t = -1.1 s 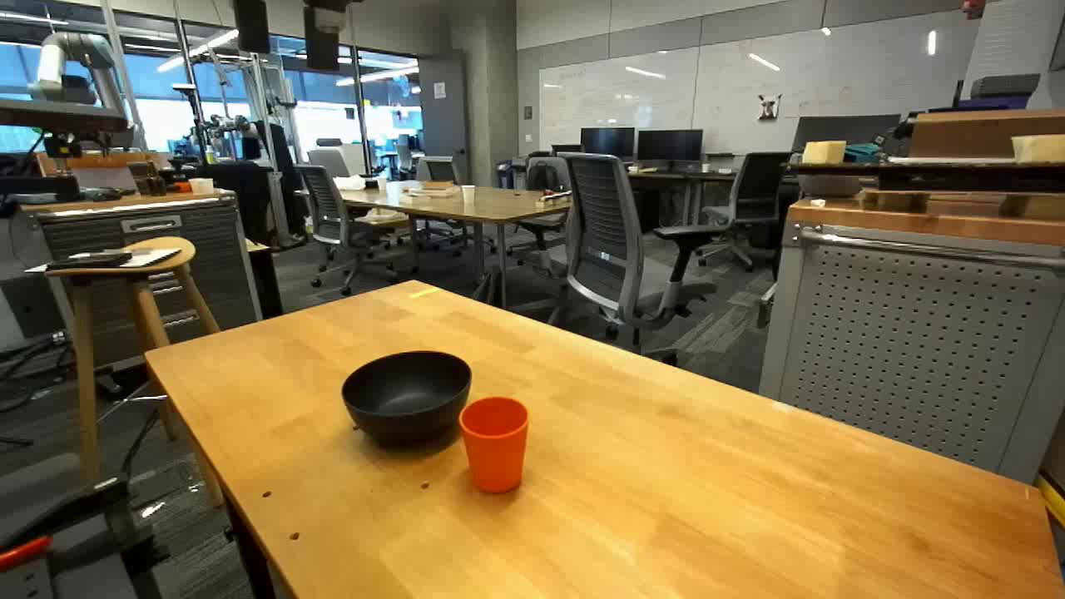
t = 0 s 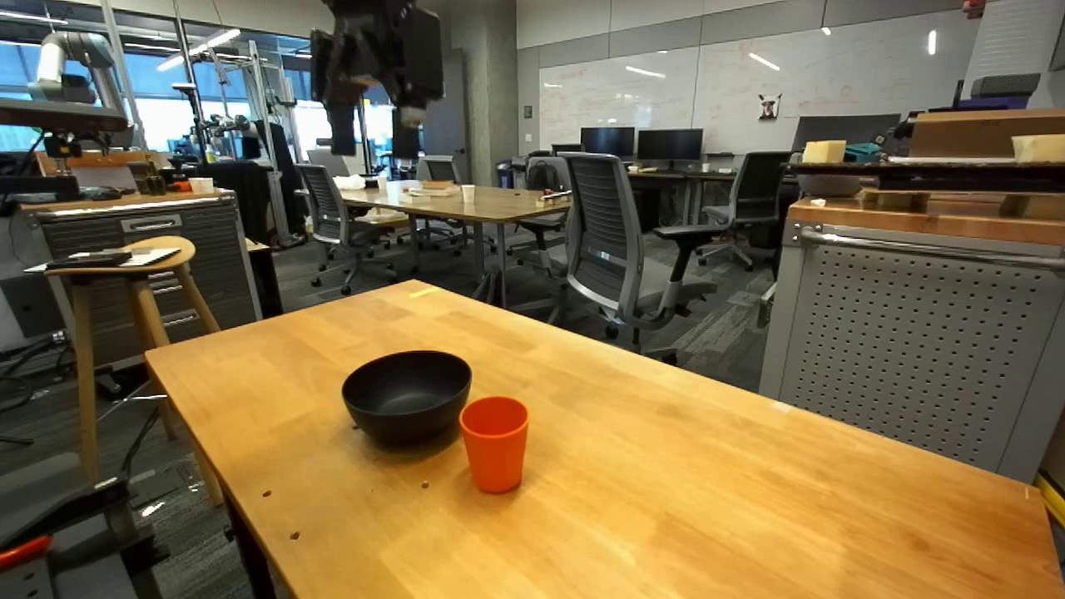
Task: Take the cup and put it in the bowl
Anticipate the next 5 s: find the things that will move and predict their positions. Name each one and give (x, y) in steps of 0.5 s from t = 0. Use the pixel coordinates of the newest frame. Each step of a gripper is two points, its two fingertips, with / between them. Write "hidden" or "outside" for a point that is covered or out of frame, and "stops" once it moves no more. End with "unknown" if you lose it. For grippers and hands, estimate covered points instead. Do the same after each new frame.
gripper: (405, 156)/(346, 155) (481, 298)/(424, 282) (497, 373)/(444, 346) (504, 417)/(452, 387) (513, 433)/(461, 402) (517, 433)/(466, 402) (527, 436)/(475, 404) (528, 425)/(476, 396) (534, 431)/(481, 400) (531, 436)/(479, 404) (527, 438)/(476, 405)

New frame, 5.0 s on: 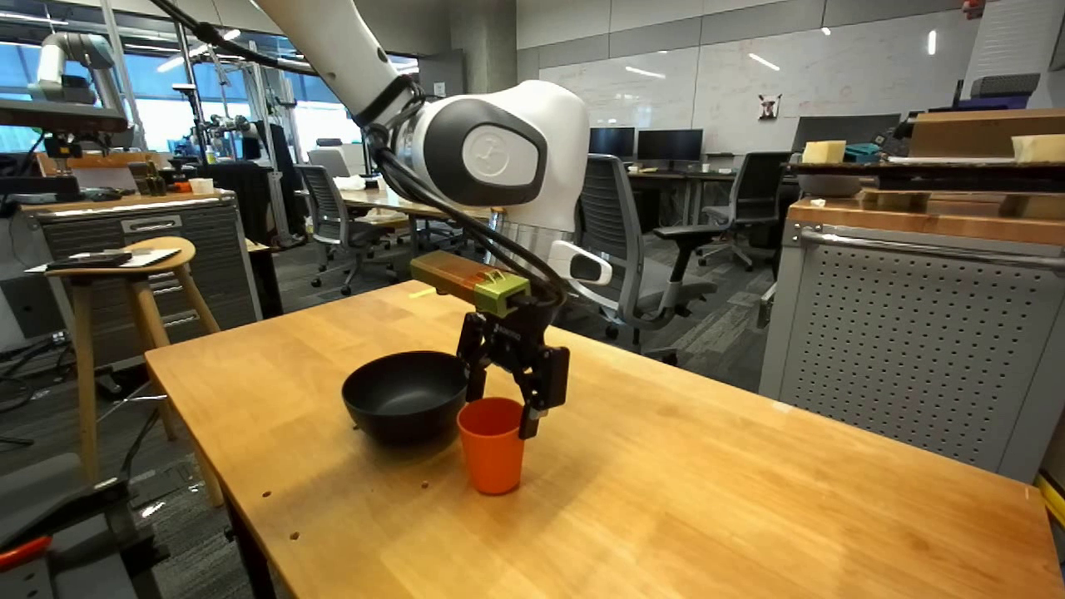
orange cup: (493, 444) (494, 447) (478, 408) (460, 366) (441, 333) (413, 358) (393, 378) (395, 384) (397, 390) stops
gripper: (527, 438)/(476, 405) (516, 456)/(471, 422) (514, 456)/(473, 424) (515, 396)/(473, 371) (457, 327)/(417, 309) (421, 343)/(383, 325) (412, 382)/(374, 361) (410, 384)/(373, 363) (421, 387)/(378, 364) (428, 380)/(381, 356) (447, 304)/(395, 290)

